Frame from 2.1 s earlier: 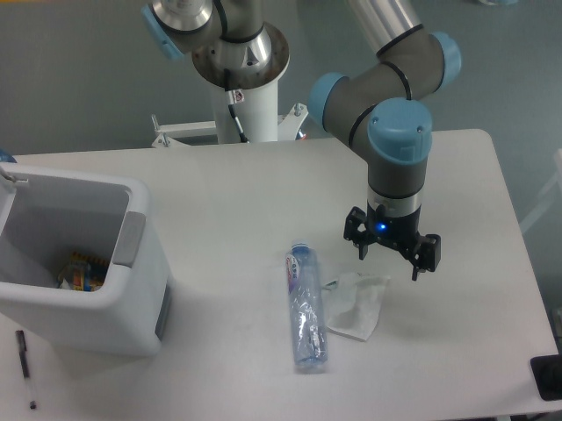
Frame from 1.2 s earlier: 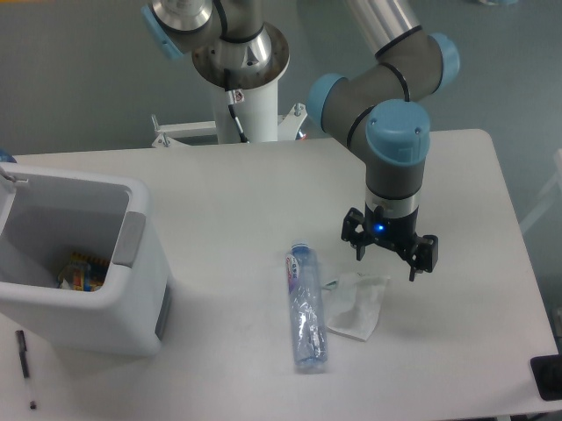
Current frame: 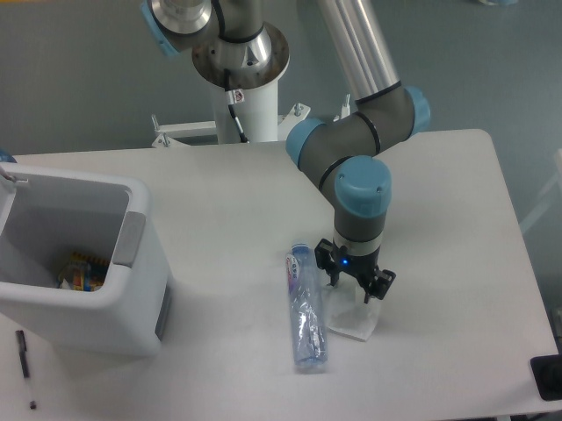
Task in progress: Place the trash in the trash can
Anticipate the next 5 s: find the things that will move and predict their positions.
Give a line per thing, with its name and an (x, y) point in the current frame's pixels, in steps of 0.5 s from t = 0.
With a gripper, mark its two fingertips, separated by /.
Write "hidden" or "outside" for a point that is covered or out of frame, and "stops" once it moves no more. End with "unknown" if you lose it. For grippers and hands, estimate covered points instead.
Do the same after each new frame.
white plastic wrapper: (356, 305) (356, 311) (359, 321) (351, 338) (321, 339) (273, 327) (230, 311) (172, 290) (115, 270) (67, 250) (93, 273)
gripper: (366, 298)/(336, 282) (348, 292)/(348, 292) (352, 295)/(352, 295) (344, 326)/(344, 326) (324, 318)/(324, 318) (262, 304)/(262, 304) (219, 287)/(219, 287) (169, 266)/(169, 266) (95, 227)/(95, 227) (82, 228)/(34, 193) (99, 238)/(39, 194)

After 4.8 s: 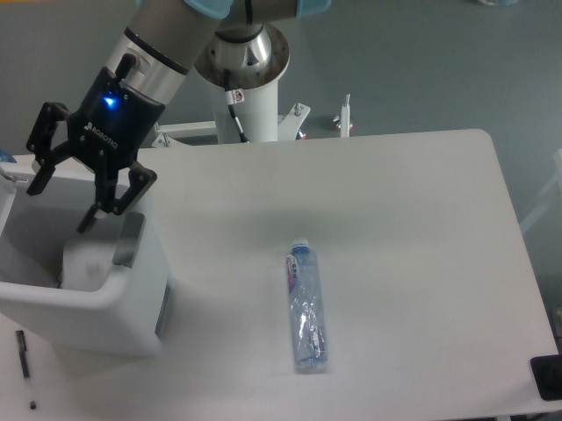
white plastic wrapper: (90, 268) (97, 279) stops
gripper: (88, 230)/(28, 185) (150, 264)/(84, 223) (228, 342)/(162, 312) (331, 338)/(270, 323) (350, 337)/(294, 331) (330, 349)/(276, 344) (335, 345)/(283, 343) (333, 350)/(282, 347) (334, 354)/(285, 353) (332, 354)/(294, 354) (323, 354)/(301, 355)

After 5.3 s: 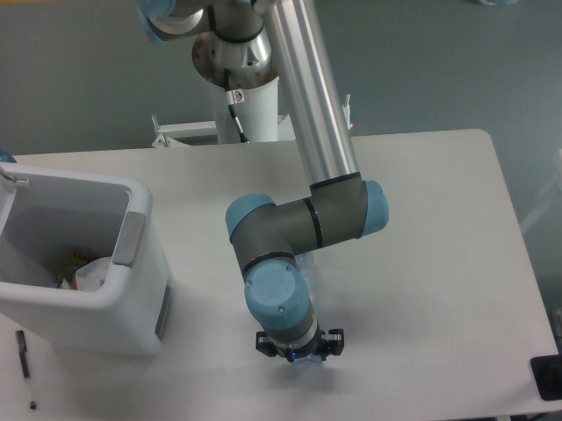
clear plastic bottle: (303, 307) (290, 313) (273, 316) (252, 319) (223, 310) (169, 280) (133, 262) (123, 263) (113, 263) stops
gripper: (320, 355)/(299, 356) (303, 363)/(280, 363) (291, 361)/(266, 360) (263, 357)/(234, 352) (240, 353)/(206, 341) (172, 318)/(134, 295) (90, 287)/(51, 262) (56, 290)/(16, 262) (90, 298)/(19, 244) (206, 303)/(134, 256) (287, 300)/(215, 258)

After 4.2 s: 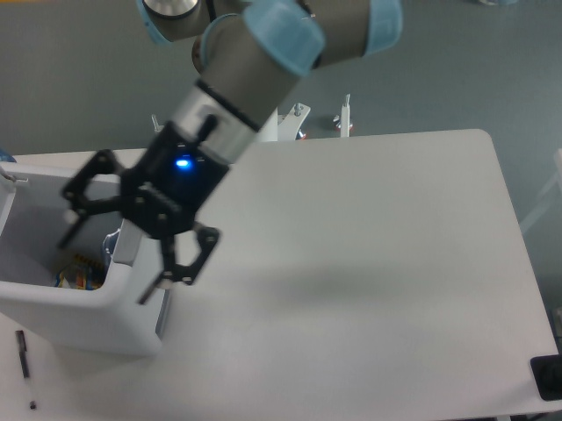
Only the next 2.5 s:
gripper: (133, 300)/(63, 249) (255, 301)/(183, 257) (304, 300)/(232, 264) (398, 278)/(339, 265) (403, 271)/(349, 252) (401, 271)/(348, 251)

